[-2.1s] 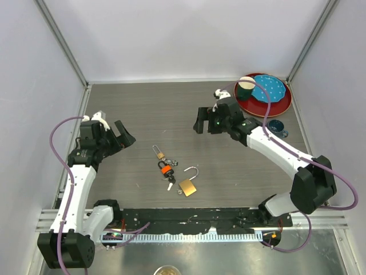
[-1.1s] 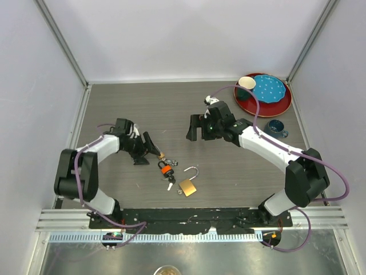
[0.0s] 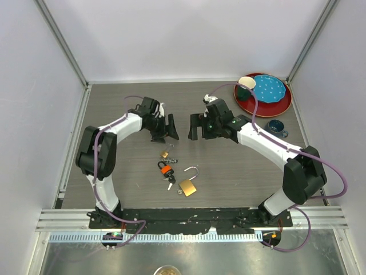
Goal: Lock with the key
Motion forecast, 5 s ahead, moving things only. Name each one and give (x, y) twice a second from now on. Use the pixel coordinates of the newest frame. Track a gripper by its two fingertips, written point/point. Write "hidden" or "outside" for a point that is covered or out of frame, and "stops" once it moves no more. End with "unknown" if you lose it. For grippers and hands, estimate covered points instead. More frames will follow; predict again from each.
small brass padlock: (166, 152) (166, 152) (166, 152) (166, 152) (167, 152) (168, 152) (168, 151) (167, 138) (171, 115) (177, 99) (176, 97)
key with grey figurine keychain: (169, 160) (169, 160) (169, 160) (169, 160) (170, 161) (171, 162) (172, 162) (166, 148) (167, 127) (172, 115) (171, 113)
robot's left gripper: (165, 141)/(178, 138) (157, 142)/(169, 138) (161, 142)/(171, 138) (164, 148)/(169, 146) (166, 148)/(169, 147) (167, 149)/(169, 148) (164, 148)/(169, 147) (150, 122)/(163, 119) (149, 107)/(163, 103) (163, 101)/(176, 99) (174, 104)/(183, 103)
robot's right gripper: (190, 137)/(208, 135) (183, 138)/(200, 137) (178, 141)/(190, 143) (176, 147)/(182, 151) (171, 144)/(175, 148) (170, 144)/(172, 146) (169, 146)/(170, 147) (168, 134)/(168, 135) (175, 102)/(175, 102) (180, 93)/(180, 93) (180, 89)/(180, 89)

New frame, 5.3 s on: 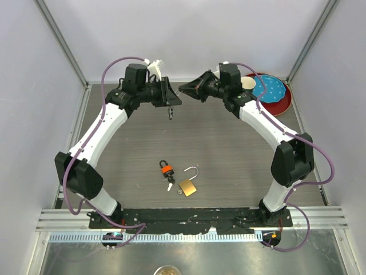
small brass padlock: (176, 96) (172, 95) (168, 94) (179, 97) (180, 96) (181, 93) (184, 87) (185, 84) (186, 84) (187, 84) (183, 83)
key with grey figurine keychain: (170, 112) (167, 110) (163, 109) (171, 114) (171, 113) (172, 109) (172, 99) (171, 93) (173, 93) (176, 95) (172, 95)
robot's left gripper: (177, 102)/(181, 101) (179, 103)/(181, 102) (170, 100)/(171, 100) (178, 104)/(178, 103) (179, 102)/(179, 102) (179, 101)/(180, 100) (169, 85)/(174, 83) (168, 75)/(174, 77) (182, 83)/(186, 85) (184, 85)/(184, 85) (179, 82)/(179, 82)
robot's right gripper: (180, 89)/(180, 89) (181, 89)/(182, 93) (194, 82)/(202, 91) (187, 89)/(192, 92) (182, 92)/(183, 92) (179, 92)/(179, 92) (186, 84)/(186, 84) (188, 79)/(188, 80) (188, 79)/(188, 80) (188, 79)/(188, 79) (196, 77)/(200, 84)

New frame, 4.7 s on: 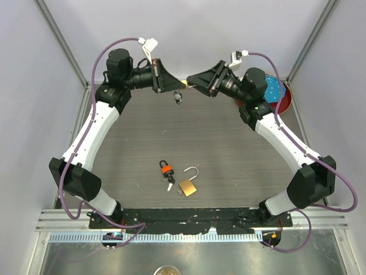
small brass padlock: (188, 84) (177, 82) (177, 91) (177, 91) (178, 92) (177, 93) (177, 92) (176, 90) (173, 92) (170, 99) (171, 108)
key with grey figurine keychain: (178, 96) (166, 95) (164, 104) (164, 104) (165, 105) (164, 105) (165, 104) (164, 103) (163, 103) (160, 110) (162, 118)
robot's left gripper: (184, 84)/(184, 84) (172, 83)/(172, 83) (170, 93)/(170, 92) (170, 94)/(170, 93) (171, 93)/(171, 93) (171, 94)/(171, 94) (172, 94)/(172, 94) (172, 93)/(172, 92) (171, 91)/(171, 91) (165, 96)/(168, 95) (165, 106)/(167, 106)
robot's right gripper: (188, 78)/(189, 81) (210, 73)/(213, 80) (189, 83)/(191, 85) (188, 86)/(189, 87) (185, 90)/(185, 90) (185, 90)/(185, 90) (182, 90)/(182, 90) (180, 89)/(180, 89) (178, 86)/(179, 87) (173, 93)/(174, 93) (176, 103)/(176, 103)

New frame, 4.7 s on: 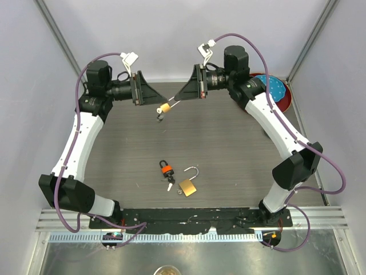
small brass padlock: (169, 104) (173, 110) (174, 108) (173, 96) (170, 85) (169, 83) (169, 82) (168, 79) (168, 77) (170, 75) (175, 73)
key with grey figurine keychain: (160, 116) (164, 121) (165, 126) (167, 117) (169, 109) (170, 106) (167, 103) (165, 100) (165, 100) (167, 100) (169, 110)
robot's left gripper: (163, 99)/(166, 99) (168, 113)/(170, 114) (173, 117)/(173, 117) (173, 105)/(174, 105) (172, 94)/(173, 94) (172, 93)/(172, 92) (170, 93)/(172, 92) (165, 94)/(168, 93) (170, 102)/(172, 101) (173, 103)/(173, 103) (175, 113)/(175, 112)
robot's right gripper: (175, 98)/(175, 98) (177, 104)/(177, 104) (177, 103)/(177, 103) (179, 86)/(188, 88) (171, 80)/(175, 83) (166, 82)/(166, 82) (166, 81)/(166, 81) (165, 77)/(165, 77) (165, 74)/(165, 74) (166, 71)/(166, 71) (173, 69)/(173, 69)

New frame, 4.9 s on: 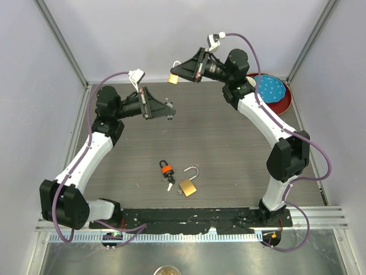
small brass padlock: (174, 73) (178, 75) (175, 104) (173, 130) (174, 139) (175, 141) (176, 141) (176, 141) (176, 141) hidden hidden
key with grey figurine keychain: (169, 109) (171, 117) (164, 129) (158, 140) (157, 144) (159, 143) (164, 142) (169, 142) (170, 142) hidden hidden
robot's left gripper: (174, 110)/(175, 110) (175, 121)/(175, 121) (168, 125)/(170, 124) (159, 143)/(162, 142) (159, 146)/(162, 145) (161, 145)/(164, 144) (167, 140)/(170, 139) (163, 142)/(173, 138) (160, 133)/(173, 128) (167, 141)/(177, 139) (177, 160)/(184, 160)
robot's right gripper: (172, 70)/(172, 70) (175, 69)/(176, 69) (176, 101)/(176, 101) (170, 133)/(171, 133) (172, 139)/(173, 140) (172, 138)/(178, 141) (176, 138)/(183, 140) (180, 135)/(191, 136) (182, 137)/(196, 138) (186, 146)/(199, 147) (197, 164)/(207, 166)

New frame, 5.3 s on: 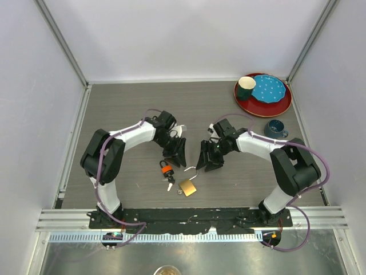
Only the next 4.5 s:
large brass padlock: (189, 183) (189, 183) (189, 183) (191, 183) (190, 181) (189, 179) (185, 158) (181, 128) (184, 107) (186, 97)
robot's left gripper: (180, 165)/(186, 165) (181, 168)/(186, 168) (184, 170)/(186, 169) (185, 170)/(187, 169) (186, 168)/(189, 168) (185, 158)/(190, 157) (177, 108)/(187, 108) (165, 82)/(176, 84) (171, 90)/(179, 96) (183, 104)/(188, 109)
robot's right gripper: (197, 168)/(206, 170) (194, 169)/(201, 172) (191, 169)/(197, 171) (190, 168)/(194, 170) (189, 168)/(191, 170) (189, 166)/(190, 167) (184, 144)/(184, 144) (184, 116)/(184, 116) (193, 85)/(193, 85) (194, 83)/(194, 83)

